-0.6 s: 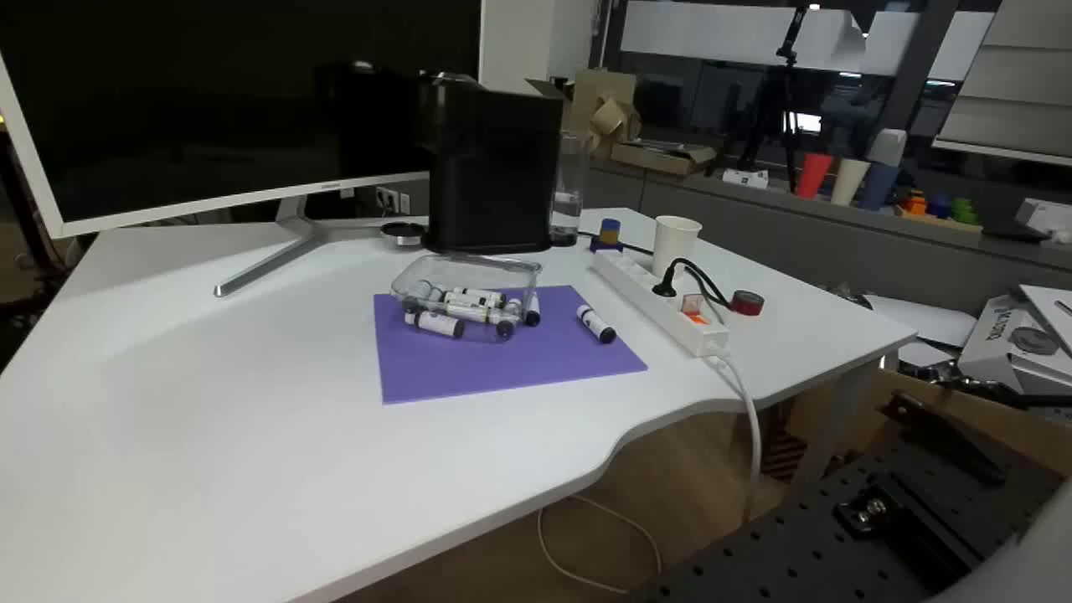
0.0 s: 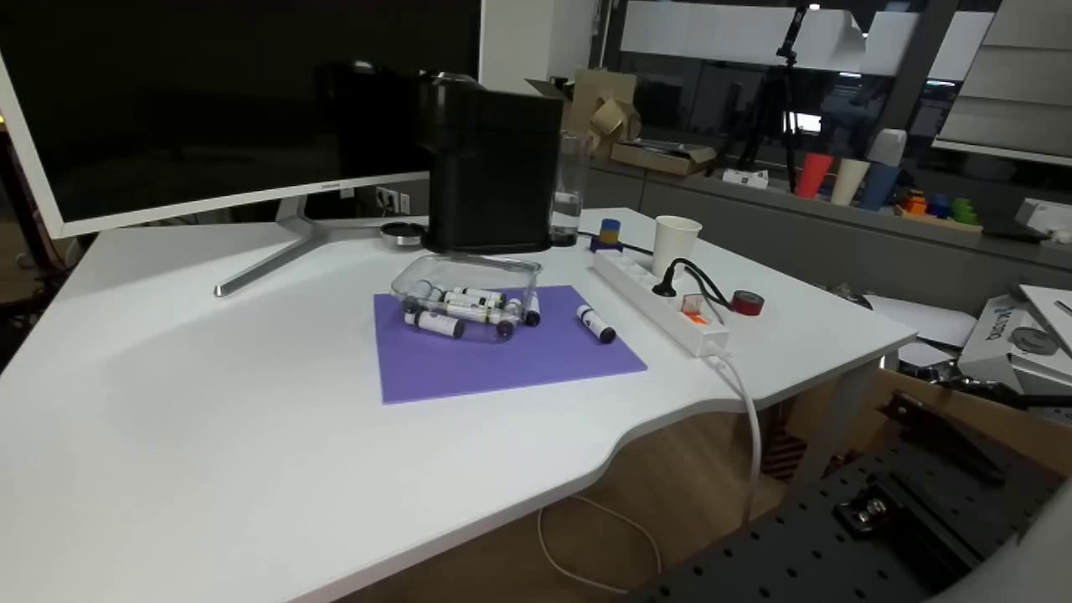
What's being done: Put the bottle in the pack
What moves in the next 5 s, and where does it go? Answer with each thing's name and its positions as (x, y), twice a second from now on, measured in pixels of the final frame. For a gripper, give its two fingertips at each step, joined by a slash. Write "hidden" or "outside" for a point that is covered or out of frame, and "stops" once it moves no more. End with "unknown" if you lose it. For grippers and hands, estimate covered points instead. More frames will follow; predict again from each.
small white bottle with dark cap: (596, 323) (596, 323) (596, 323) (596, 323) (596, 323) (596, 323) (596, 323) (596, 322) (596, 319) (592, 273) (552, 222)
gripper: outside outside (744, 41)/(682, 38) (690, 201)/(628, 201) (672, 284)/(611, 285) (675, 325)/(619, 328) (654, 325)/(604, 330) (627, 319)/(586, 323) (603, 321)/(588, 323) (598, 277)/(585, 278) (561, 217)/(549, 218)

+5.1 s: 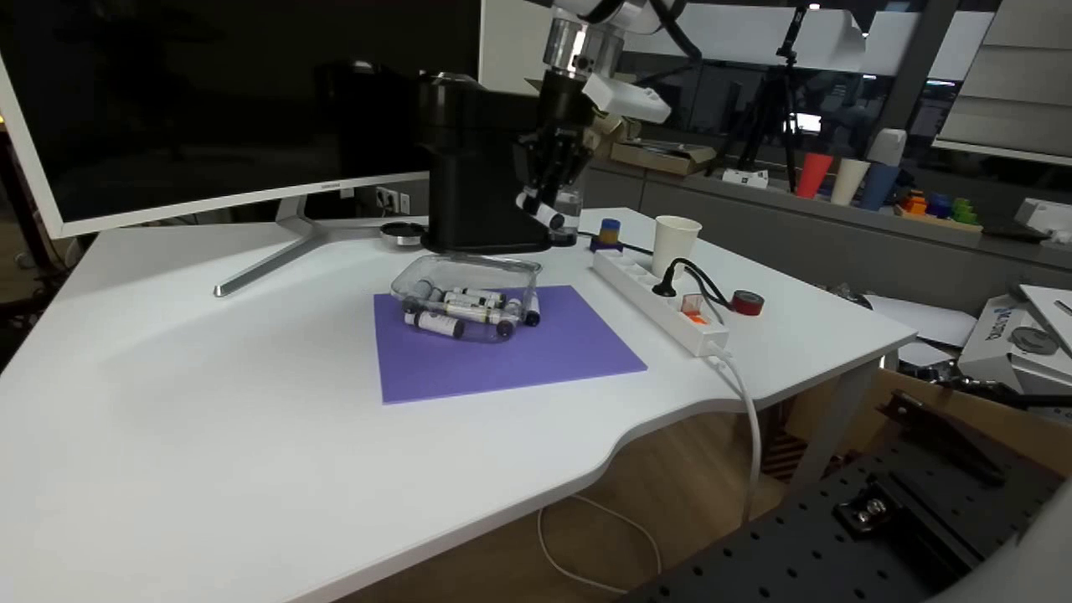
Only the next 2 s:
small white bottle with dark cap: (539, 209) (497, 233) (485, 268) (486, 303) (482, 323)
gripper: (542, 211)/(531, 212) (487, 219)/(476, 220) (491, 283)/(482, 285) (489, 290)/(479, 292) (505, 276)/(476, 279)

